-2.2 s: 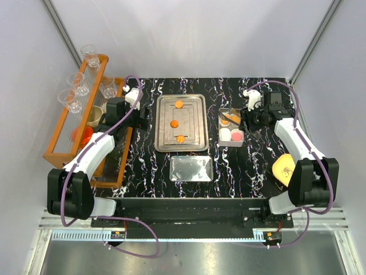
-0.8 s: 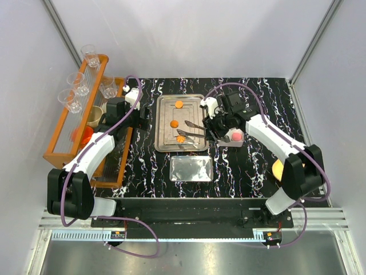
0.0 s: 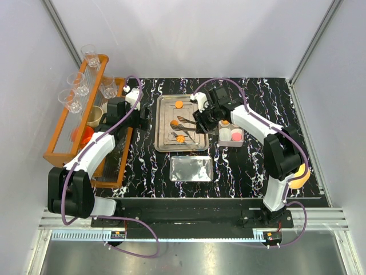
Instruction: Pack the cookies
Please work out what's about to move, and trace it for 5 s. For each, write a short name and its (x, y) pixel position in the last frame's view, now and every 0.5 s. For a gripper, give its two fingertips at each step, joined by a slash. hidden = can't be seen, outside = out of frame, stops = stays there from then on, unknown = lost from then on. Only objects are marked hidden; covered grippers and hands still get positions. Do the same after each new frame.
black tongs: (192, 126) (191, 126) (190, 126) (190, 126) (190, 125) (192, 121) (208, 116) (232, 122) (236, 132) (239, 139) (239, 140)
round orange cookie: (174, 124) (174, 124) (174, 124) (175, 123) (175, 121) (177, 116) (192, 107) (217, 112) (223, 123) (227, 131) (226, 133)
robot's right gripper: (197, 132)/(202, 127) (197, 133)/(201, 128) (196, 132)/(201, 128) (196, 133)/(200, 129) (197, 132)/(199, 129) (198, 126)/(201, 123) (212, 123)/(215, 119) (238, 129)/(242, 126) (246, 139)/(250, 136) (246, 146)/(250, 143) (245, 147)/(249, 144)

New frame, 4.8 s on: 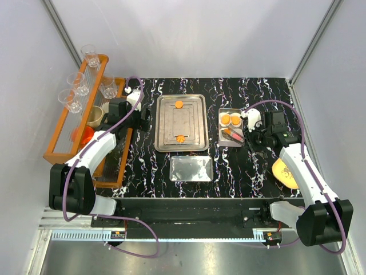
black tongs: (239, 140) (239, 140) (238, 140) (241, 137) (253, 126) (267, 120) (274, 121) (270, 124) (267, 130) stops
robot's right gripper: (246, 146)/(250, 144) (245, 147)/(249, 144) (244, 148)/(250, 143) (244, 145)/(250, 141) (248, 130)/(255, 128) (267, 122)/(274, 121) (272, 124)/(279, 124) (267, 128)/(274, 128) (264, 134)/(272, 134) (262, 135)/(275, 135) (265, 122)/(281, 121)

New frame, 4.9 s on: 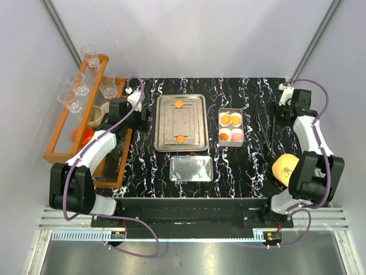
blue bunny tin lid with silver underside: (191, 168) (191, 168) (191, 168) (191, 168) (193, 171) (196, 175) (197, 170) (197, 158) (197, 149) (196, 142) (193, 137)
robot's left gripper: (134, 117)/(151, 123) (139, 127)/(154, 137) (142, 133)/(156, 144) (143, 132)/(157, 143) (144, 133)/(157, 144) (144, 134)/(158, 145) (144, 135)/(158, 146) (156, 135)/(166, 149) (173, 126)/(179, 140) (184, 127)/(190, 140) (188, 132)/(190, 136)
robot's right gripper: (266, 123)/(283, 122) (232, 137)/(245, 130) (216, 162)/(225, 155) (211, 171)/(218, 164) (208, 168)/(213, 163) (209, 165)/(211, 163) (212, 162)/(212, 162) (211, 143)/(211, 143) (213, 129)/(213, 129) (212, 123)/(212, 123) (213, 119)/(213, 119)

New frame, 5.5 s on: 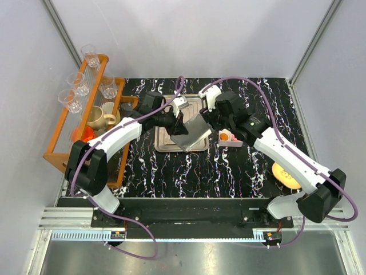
blue bunny tin lid with silver underside: (191, 132) (195, 110) (195, 103) (198, 110) (201, 118) (204, 127) (203, 127) (202, 128) (202, 128) (203, 129) (200, 130)
robot's left gripper: (188, 132)/(189, 132) (185, 110)/(185, 111) (186, 101)/(186, 102) (193, 116)/(193, 117) (195, 123)/(194, 123) (198, 126)/(198, 126) (198, 128)/(198, 128) (196, 129)/(196, 129) (196, 128)/(195, 129) (197, 129)/(197, 129) (194, 126)/(193, 127)
robot's right gripper: (208, 122)/(218, 114) (235, 91)/(249, 87) (232, 92)/(241, 91) (226, 99)/(231, 96) (221, 103)/(224, 96) (211, 114)/(212, 107) (211, 114)/(213, 108) (209, 112)/(214, 109) (210, 115)/(213, 110) (206, 121)/(206, 114) (204, 125)/(204, 123)

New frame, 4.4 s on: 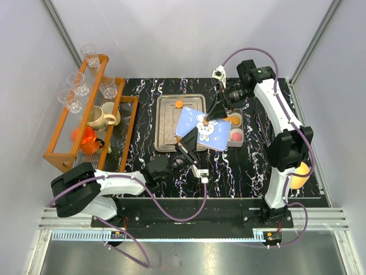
blue bunny tin lid with silver underside: (203, 129) (200, 130) (204, 122) (210, 114) (218, 110) (226, 108) (232, 108) (232, 113) (231, 115) (232, 117) (233, 118)
robot's left gripper: (197, 129)/(197, 129) (195, 126)/(194, 127) (194, 125)/(190, 128) (185, 110)/(181, 122) (157, 75)/(170, 93) (175, 95)/(188, 109) (192, 95)/(205, 106) (199, 98)/(213, 107) (206, 104)/(219, 113) stops
robot's right gripper: (207, 120)/(207, 113) (204, 125)/(204, 122) (205, 124)/(205, 123) (217, 104)/(217, 104) (226, 109)/(226, 109) (233, 108)/(233, 108) (240, 107)/(240, 107) (240, 114)/(240, 114) (238, 116)/(238, 116) (240, 118)/(240, 118) (241, 119)/(242, 120)

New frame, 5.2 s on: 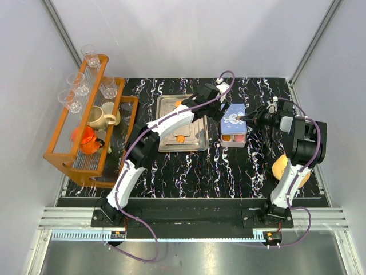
robot's left gripper: (208, 106)/(221, 115) (208, 106)/(221, 115) (208, 106)/(221, 116) (207, 107)/(220, 117) (207, 108)/(220, 118) (207, 108)/(220, 118) (207, 110)/(219, 119) (208, 111)/(221, 120) (210, 115)/(223, 124) stops
robot's right gripper: (241, 120)/(242, 121) (241, 120)/(242, 122) (241, 119)/(243, 122) (242, 120)/(244, 123) (243, 120)/(245, 123) (244, 121)/(246, 124) (244, 121)/(247, 125) stops

